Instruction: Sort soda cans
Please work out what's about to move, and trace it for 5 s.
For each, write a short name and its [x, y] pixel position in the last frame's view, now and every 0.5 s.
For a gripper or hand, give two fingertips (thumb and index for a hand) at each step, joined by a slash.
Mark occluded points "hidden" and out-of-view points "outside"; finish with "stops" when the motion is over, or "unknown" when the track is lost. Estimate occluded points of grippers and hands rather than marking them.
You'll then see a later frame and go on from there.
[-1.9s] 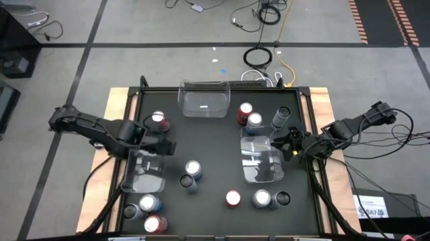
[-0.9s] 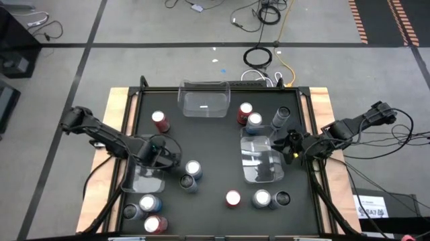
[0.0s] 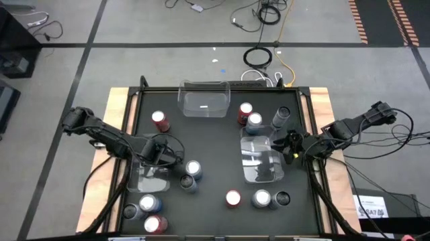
clear plastic bin: [150, 163] [159, 158] [165, 152] [169, 143] [177, 137] [181, 137] [194, 136] [206, 135] [215, 136] stops
clear plastic bin: [204, 99] [204, 99] [204, 99] [204, 99] [204, 99] [204, 98] [209, 98] [214, 98] stops
red soda can: [161, 121] [161, 121] [161, 118] [161, 111] [161, 107] [164, 110] stops
robot's left gripper: [169, 161]/[170, 161] [178, 159]/[178, 159] [184, 153]/[184, 153] [188, 142]/[188, 142] [191, 133]/[192, 133] [198, 137]/[198, 137] [211, 127]/[211, 127] [223, 133]/[223, 133] [232, 132]/[233, 132] [232, 131]/[235, 131] [232, 128]/[236, 128]

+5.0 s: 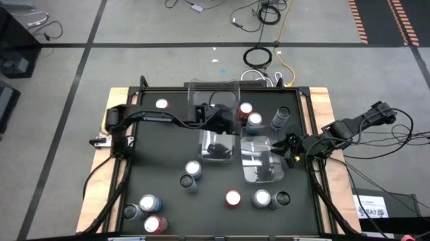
clear plastic bin: [214, 98] [214, 98] [214, 98] [214, 98] [214, 98] [214, 98] [214, 99] [214, 99] [212, 94] [209, 87] [206, 81]
human hand: outside outside [168, 238]/[159, 234] [167, 224]/[156, 231] [180, 214]/[169, 221] [193, 233]/[181, 214] [189, 232]/[176, 215] [185, 231]/[172, 217] outside outside outside
robot's left gripper: [232, 126]/[236, 127] [212, 105]/[215, 108] [201, 90]/[204, 94] [195, 80]/[200, 90] [205, 71]/[210, 81] [209, 78]/[213, 87] [206, 81]/[209, 88] [203, 84]/[203, 84] [201, 78]/[201, 78] [194, 75]/[194, 75] [187, 74]/[187, 74]
robot's right gripper: [270, 151]/[272, 146] [269, 144]/[271, 140] [269, 134]/[272, 132] [267, 133]/[270, 132] [264, 135]/[267, 135] [261, 137]/[265, 136] [261, 137]/[265, 136] [261, 137]/[265, 136] [261, 137]/[265, 136] [261, 139]/[265, 137] [261, 142]/[264, 140]

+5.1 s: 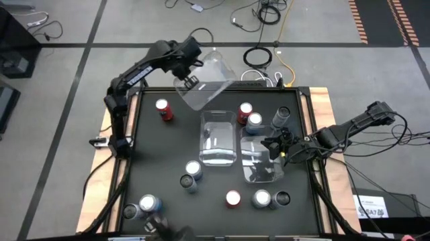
clear plastic bin: [205, 80] [200, 83] [195, 104] [181, 122] [176, 134] [175, 141] stops
robot's left gripper: [183, 74]/[183, 74] [177, 84]/[177, 84] [171, 110]/[171, 110] [157, 131]/[157, 131] [154, 146]/[154, 146] [158, 151]/[158, 151] [158, 151]/[161, 151] [158, 150]/[162, 150] [161, 148]/[164, 150] [179, 134]/[181, 137] [181, 122]/[183, 126]
robot's right gripper: [261, 142]/[264, 139] [261, 146]/[264, 143] [261, 151]/[264, 147] [261, 152]/[264, 148] [261, 154]/[264, 149] [261, 155]/[264, 151] [261, 155]/[264, 151] [261, 154]/[263, 150] [259, 153]/[261, 150] [258, 137]/[261, 135] [257, 136]/[261, 133]

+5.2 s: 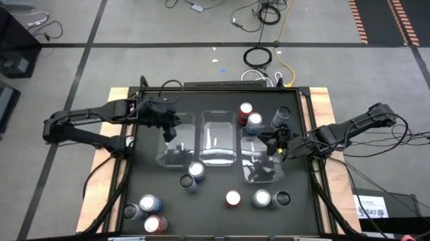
robot's left gripper: [180, 119]/[181, 123] [174, 122]/[176, 125] [168, 123]/[170, 127] stops
robot's right gripper: [257, 136]/[261, 134] [257, 136]/[261, 133] [252, 123]/[255, 121] [246, 112]/[250, 110] [250, 108]/[253, 105] [251, 108]/[257, 104] [254, 115]/[268, 108] [247, 116]/[261, 108] [247, 117]/[260, 109] [249, 118]/[262, 110] [250, 123]/[263, 116]

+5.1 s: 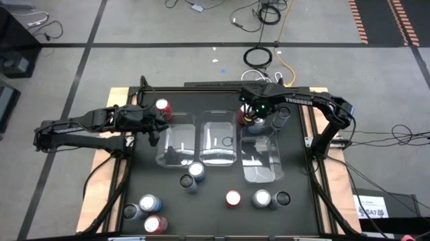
blue soda can: [256, 124] [255, 121] [253, 122] [251, 129] [248, 135] [246, 140] stops
robot's right gripper: [250, 123]/[263, 116] [252, 123]/[262, 118] [254, 113]/[264, 108] [263, 119]/[274, 113] [250, 135]/[260, 129] [245, 141]/[255, 135] [244, 142]/[256, 134] [243, 138]/[256, 130] [276, 125]/[292, 118] [277, 123]/[292, 120] [275, 116]/[290, 113]

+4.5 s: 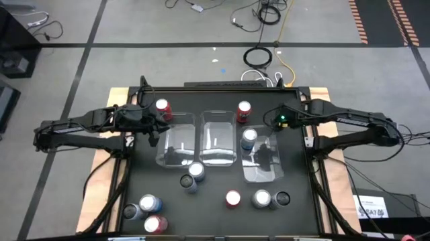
silver can with black top: [280, 118] [279, 118] [260, 110] [241, 101] [223, 99] [211, 118] [209, 124] stops
robot's right gripper: [277, 123]/[292, 120] [275, 116]/[290, 113] [277, 116]/[288, 114] [267, 92]/[277, 91] [219, 98]/[228, 92] [211, 114]/[218, 106] [207, 121]/[214, 113] [204, 124]/[213, 114] [207, 119]/[215, 110] [240, 106]/[249, 95] [258, 108]/[268, 100]

